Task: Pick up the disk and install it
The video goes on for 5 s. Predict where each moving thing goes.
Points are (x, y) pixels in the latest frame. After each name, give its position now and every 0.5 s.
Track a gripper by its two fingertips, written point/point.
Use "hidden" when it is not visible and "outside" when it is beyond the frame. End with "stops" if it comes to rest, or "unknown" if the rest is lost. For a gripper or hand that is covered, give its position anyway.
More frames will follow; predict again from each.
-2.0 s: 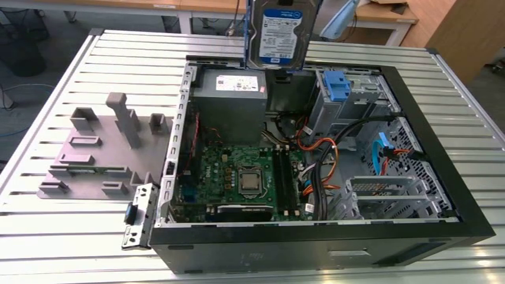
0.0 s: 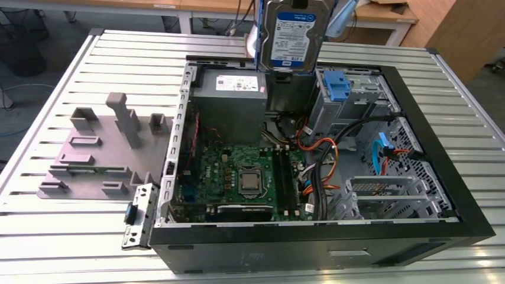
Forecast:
hard drive in blue caddy: (295, 27) (296, 30) (296, 33) (297, 35) (298, 39) (299, 43) (300, 46) (301, 50) (303, 53) (304, 57) (304, 58)
black two-finger gripper: (300, 7)/(298, 1) (301, 10)/(299, 3) (301, 12)/(300, 6) (302, 15)/(301, 8) (303, 18)/(302, 11) (305, 21)/(303, 14) (306, 25)/(304, 18) (307, 29)/(305, 22) (308, 33)/(307, 25) (309, 36)/(308, 29) (310, 37)/(308, 30)

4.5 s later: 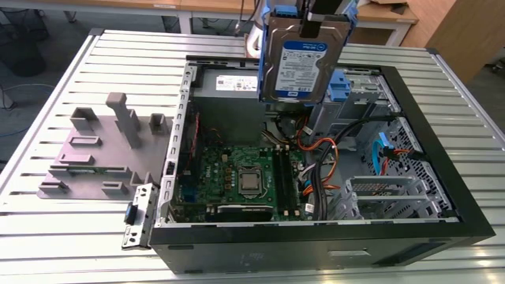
hard drive in blue caddy: (304, 57) (304, 58) (304, 59) (305, 60) (306, 64) (307, 68) (308, 73) (310, 79) (312, 89) (315, 96) (316, 100)
black two-finger gripper: (309, 36)/(308, 29) (310, 37)/(308, 30) (310, 38)/(308, 31) (311, 39)/(309, 32) (312, 44)/(310, 37) (314, 48)/(311, 41) (315, 53)/(312, 46) (317, 60)/(314, 52) (319, 70)/(317, 62) (322, 78)/(319, 70) (323, 83)/(320, 74)

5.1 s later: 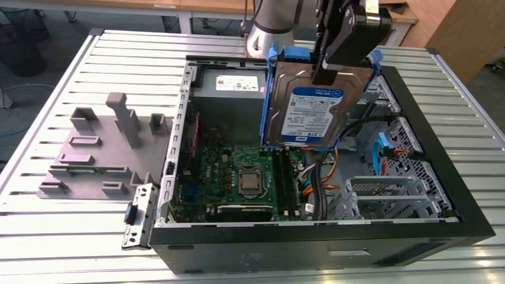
hard drive in blue caddy: (316, 100) (317, 102) (317, 104) (317, 106) (317, 108) (319, 113) (320, 115) (320, 116) (323, 116) (328, 118) (335, 121)
black two-finger gripper: (323, 84)/(320, 75) (323, 86)/(321, 77) (324, 88)/(321, 79) (324, 90)/(322, 81) (324, 93)/(322, 83) (325, 98)/(323, 88) (326, 101)/(324, 92) (327, 102)/(324, 92) (330, 102)/(328, 92) (335, 104)/(333, 94) (344, 108)/(341, 99)

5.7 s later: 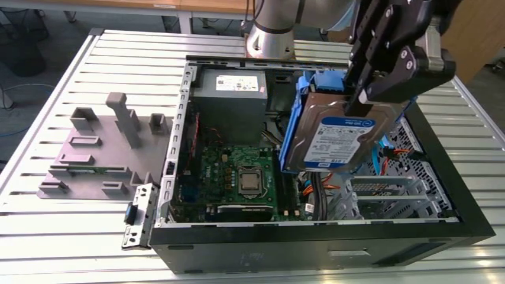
hard drive in blue caddy: (344, 127) (353, 130) (361, 132) (370, 134) (380, 137) (395, 138) (410, 139) (420, 139) (422, 139) (428, 139) (430, 140)
black two-finger gripper: (355, 115)/(352, 105) (365, 118)/(362, 108) (376, 121)/(372, 110) (386, 124)/(382, 113) (398, 126)/(393, 115) (415, 128)/(410, 117) (433, 129)/(427, 118) (444, 129)/(438, 118) (447, 129)/(441, 118) (454, 130)/(448, 119) (457, 132)/(451, 121)

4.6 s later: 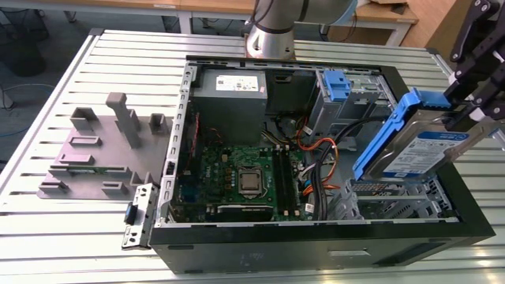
hard drive in blue caddy: (429, 139) (430, 141) (431, 143) (432, 145) (431, 147) (430, 148) (430, 149) (428, 150) stops
black two-finger gripper: (456, 130)/(450, 119) (458, 132)/(451, 121) (458, 135)/(451, 124) (458, 137)/(451, 126) (458, 139)/(450, 128) (457, 140)/(450, 129) (456, 142)/(449, 130) (454, 143)/(447, 132) stops

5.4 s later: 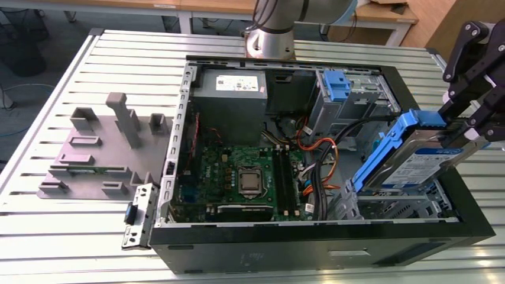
hard drive in blue caddy: (425, 153) (424, 154) (423, 155) (420, 158) (416, 162) (412, 165) (409, 169) (405, 172) (402, 176) (400, 178) (398, 179)
black two-finger gripper: (450, 147)/(443, 136) (449, 147)/(442, 136) (447, 149)/(441, 138) (443, 152)/(437, 141) (438, 157)/(431, 146) (433, 161)/(427, 151) (428, 165)/(422, 155) (423, 169)/(418, 160) (418, 174)/(413, 165) (415, 176)/(410, 167) (413, 177)/(408, 169)

